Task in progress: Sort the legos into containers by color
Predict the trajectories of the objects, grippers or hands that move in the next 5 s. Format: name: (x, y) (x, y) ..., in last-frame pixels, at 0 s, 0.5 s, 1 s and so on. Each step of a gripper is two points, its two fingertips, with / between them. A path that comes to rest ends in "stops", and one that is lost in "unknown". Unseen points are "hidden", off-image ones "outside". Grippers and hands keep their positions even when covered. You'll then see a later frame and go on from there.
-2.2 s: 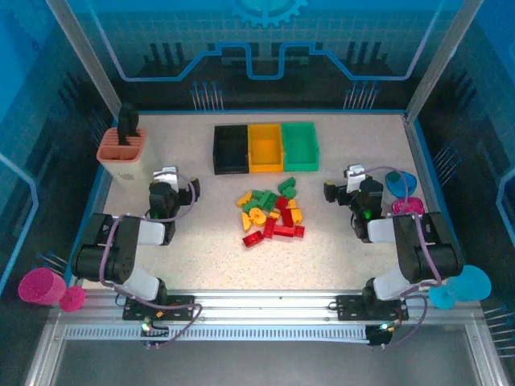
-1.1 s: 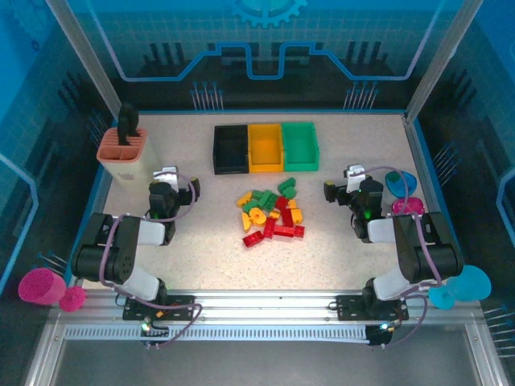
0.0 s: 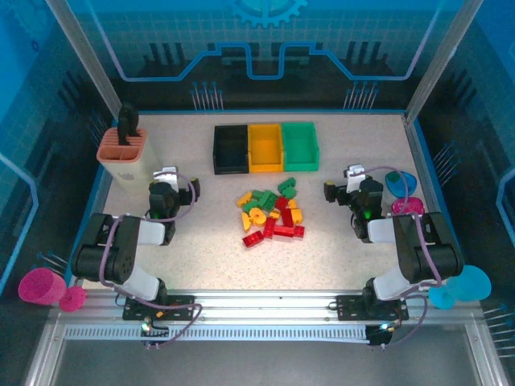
robot's left gripper: (165, 181)/(192, 180) (165, 181)/(192, 180) (165, 181)/(192, 180) (165, 179)/(192, 177) (159, 154)/(184, 144) (209, 206)/(230, 201) (231, 233)/(248, 235) (241, 241)/(257, 248) (242, 238)/(256, 246) (246, 240)/(255, 246) (249, 238)/(256, 243)
robot's right gripper: (330, 182)/(356, 177) (330, 182)/(356, 177) (330, 182)/(356, 177) (335, 180)/(362, 177) (344, 174)/(366, 182) (311, 201)/(335, 200) (296, 217)/(320, 209) (299, 213)/(322, 203) (301, 209)/(325, 202) (303, 210)/(326, 204) (305, 211)/(328, 205)

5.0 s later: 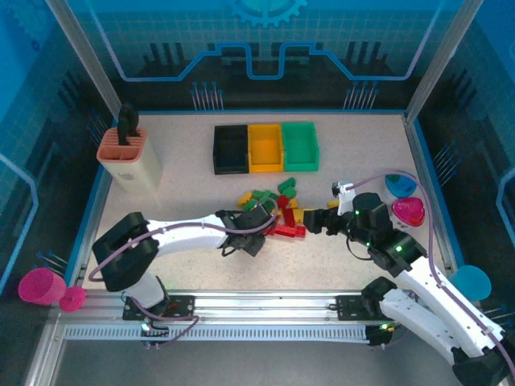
red rectangular lego brick: hidden (245, 207) hidden hidden hidden (231, 162) stops
red rectangular lego brick: (286, 231) (285, 231) (285, 231) (285, 231) (285, 231) (285, 231) (285, 231) (285, 231) (285, 232) (278, 226) (251, 178)
robot's left gripper: (249, 238)/(256, 243) (241, 213)/(249, 217) (229, 153)/(237, 152) (229, 151)/(237, 151) (221, 154)/(241, 151) (209, 167)/(230, 166) (201, 205)/(220, 205) (198, 208)/(217, 208) (197, 209)/(216, 209) (193, 208)/(212, 208) (185, 211)/(203, 213)
robot's right gripper: (305, 211)/(328, 205) (305, 212)/(327, 206) (298, 218)/(318, 214) (296, 224)/(315, 219) (291, 226)/(314, 219) (276, 227)/(294, 216) (277, 232)/(287, 220) (279, 234)/(287, 223) (279, 237)/(286, 227) (281, 235)/(285, 230) (255, 189)/(259, 185)

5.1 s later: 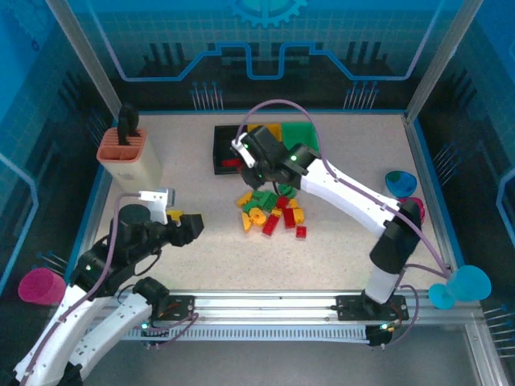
red rectangular lego brick: (245, 168) (232, 150) (228, 148) stops
red rectangular lego brick: (270, 225) (270, 225) (270, 225) (270, 225) (270, 225) (270, 225) hidden hidden hidden hidden (230, 159)
robot's left gripper: (184, 214)/(202, 216) (183, 220)/(201, 224) (184, 221)/(201, 225) (184, 222)/(201, 225) (198, 224)/(214, 229) (243, 233)/(259, 242) (260, 234)/(276, 241) (261, 229)/(277, 236) (264, 226)/(274, 231) (262, 217)/(269, 221) (230, 174)/(239, 174)
robot's right gripper: (247, 175)/(252, 171) (232, 149)/(237, 147) (222, 152)/(226, 151) (215, 151)/(232, 148) (212, 139)/(241, 124) (276, 177)/(301, 171) (290, 202)/(314, 196) (290, 203)/(314, 198) (293, 203)/(316, 198) (295, 202)/(319, 197) (296, 205)/(320, 202)

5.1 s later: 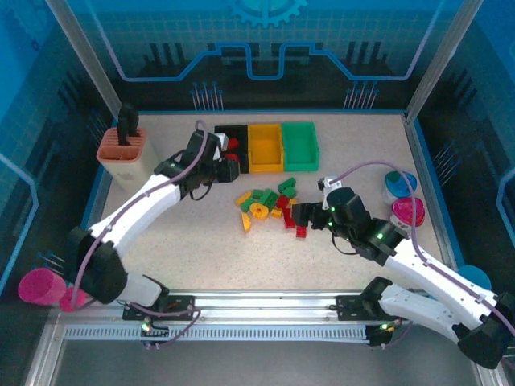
robot's left gripper: (226, 170)/(235, 170) (229, 152)/(236, 151) (230, 149)/(239, 148) (227, 154)/(242, 152) (220, 140)/(237, 138) (219, 174)/(236, 176) (206, 189)/(224, 191) (197, 200)/(214, 203) (193, 216)/(209, 219) (196, 232)/(209, 233) (195, 237)/(208, 238)
robot's right gripper: (296, 207)/(320, 204) (299, 220)/(323, 217) (298, 224)/(322, 220) (298, 226)/(322, 222) (298, 236)/(318, 232) (294, 238)/(311, 234) (294, 233)/(309, 231) (299, 234)/(307, 232) (277, 192)/(285, 190) (240, 154)/(247, 151) (228, 157)/(236, 155)

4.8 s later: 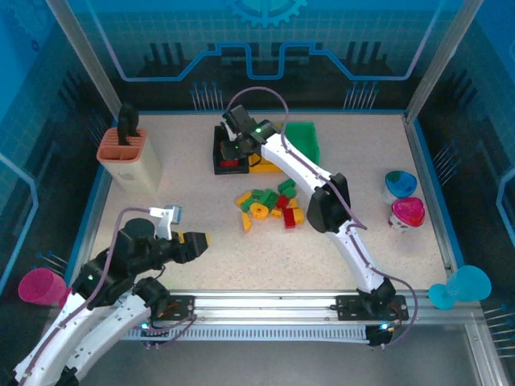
red rectangular lego brick: (289, 218) (289, 218) (289, 218) (289, 218) (289, 218) hidden hidden hidden hidden hidden (232, 150)
small yellow lego brick: (276, 212) (276, 212) (276, 212) hidden hidden hidden hidden hidden hidden hidden (266, 216)
robot's left gripper: (196, 237)/(209, 237) (194, 235)/(207, 236) (197, 227)/(210, 228) (253, 233)/(268, 238) (280, 235)/(294, 239) (282, 227)/(297, 230) (281, 224)/(297, 228) (282, 223)/(293, 227) (275, 224)/(283, 227) (261, 194)/(269, 195) (228, 169)/(236, 167)
robot's right gripper: (228, 154)/(236, 152) (226, 153)/(235, 151) (223, 144)/(241, 141) (272, 144)/(294, 140) (306, 174)/(327, 173) (314, 183)/(336, 184) (321, 184)/(342, 185) (324, 185)/(346, 186) (323, 187)/(345, 189) (323, 189)/(343, 192) (322, 198)/(342, 201)

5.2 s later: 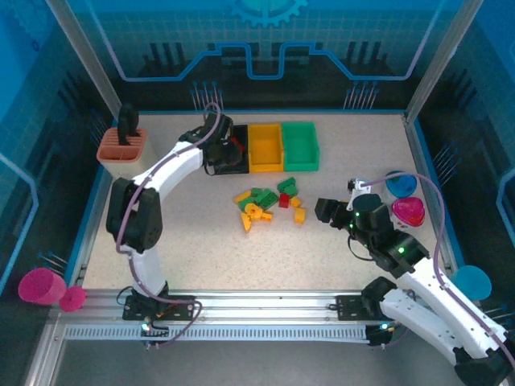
red rectangular lego brick: (232, 150) (234, 155) (237, 158) (240, 158) (240, 158) (240, 158) (240, 158) (240, 158) (240, 158) (240, 158) hidden
robot's left gripper: (228, 160)/(236, 158) (231, 152)/(240, 150) (227, 155)/(243, 152) (216, 163)/(233, 161) (195, 186)/(212, 186) (184, 212)/(202, 214) (185, 217)/(202, 219) stops
robot's right gripper: (320, 201)/(340, 203) (323, 207)/(342, 210) (320, 209)/(340, 211) (300, 203)/(321, 202) (282, 198)/(299, 195) (277, 202)/(292, 198) (276, 204)/(290, 201) (279, 205)/(289, 203) (277, 200)/(286, 198) (245, 170)/(255, 167) (228, 160)/(237, 157)

